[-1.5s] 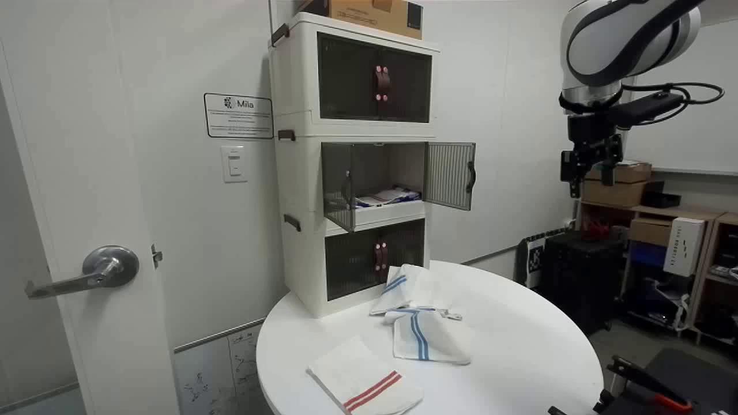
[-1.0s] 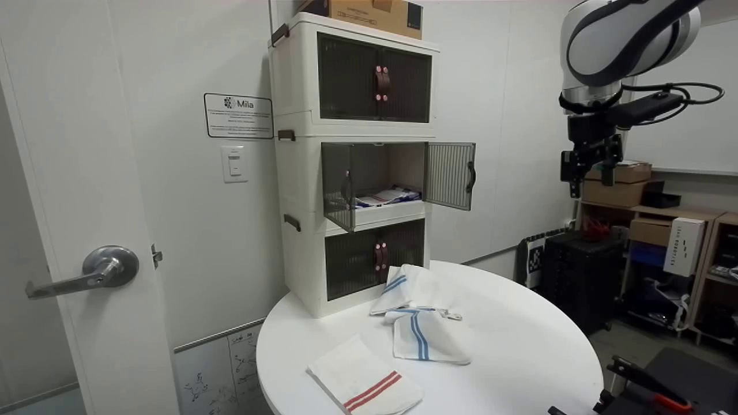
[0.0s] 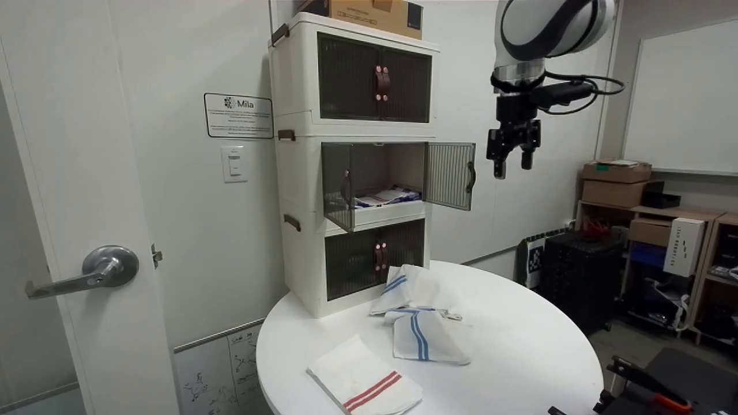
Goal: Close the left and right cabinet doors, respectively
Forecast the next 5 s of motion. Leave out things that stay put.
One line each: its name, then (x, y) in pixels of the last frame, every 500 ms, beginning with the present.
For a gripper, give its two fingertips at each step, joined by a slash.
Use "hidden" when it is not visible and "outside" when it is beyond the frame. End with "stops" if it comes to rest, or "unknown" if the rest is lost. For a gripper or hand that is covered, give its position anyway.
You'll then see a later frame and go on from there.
dark translucent left-hinged cabinet door: (338, 183) (338, 183) (338, 183) (338, 183) (338, 183) (341, 183) (347, 182) (351, 179) stops
gripper: (525, 169)/(500, 179) (479, 157)/(453, 166) (439, 147)/(411, 153) (407, 134)/(378, 138) (377, 147)/(346, 150) (361, 153)/(328, 156) (374, 143)/(344, 152) (400, 135)/(375, 151) (409, 138)/(383, 152) (408, 138)/(378, 143) (402, 153)/(373, 157)

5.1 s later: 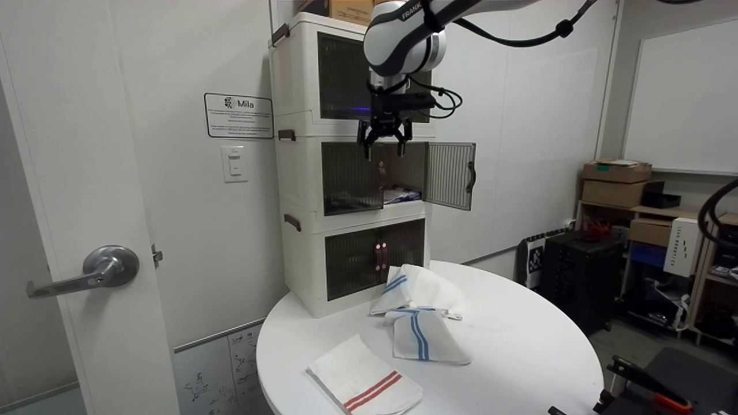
gripper: (399, 156)/(370, 160) (385, 161)/(358, 164) (377, 162)/(352, 165) (376, 163)/(351, 167) (389, 163)/(364, 168) (432, 156)/(408, 162) (484, 138)/(460, 143) (539, 110)/(518, 114) (548, 133)/(533, 137) (529, 140)/(514, 145) (509, 142)/(490, 148)

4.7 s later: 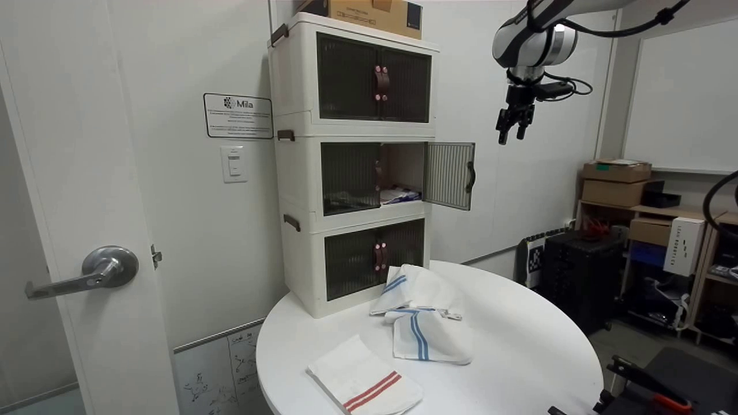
dark translucent right-hinged cabinet door: (450, 175) (447, 176) (445, 176) (437, 176) (427, 176) (421, 176) (419, 176) (415, 176) (409, 175) stops
gripper: (520, 139)/(503, 145) (499, 145)/(480, 150) (480, 149)/(462, 153) (465, 150)/(447, 155) (447, 152)/(431, 154) (439, 151)/(424, 152) (433, 157)/(421, 160) (423, 155)/(412, 159) (417, 151)/(403, 155) (416, 151)/(397, 152) (415, 152)/(395, 153)

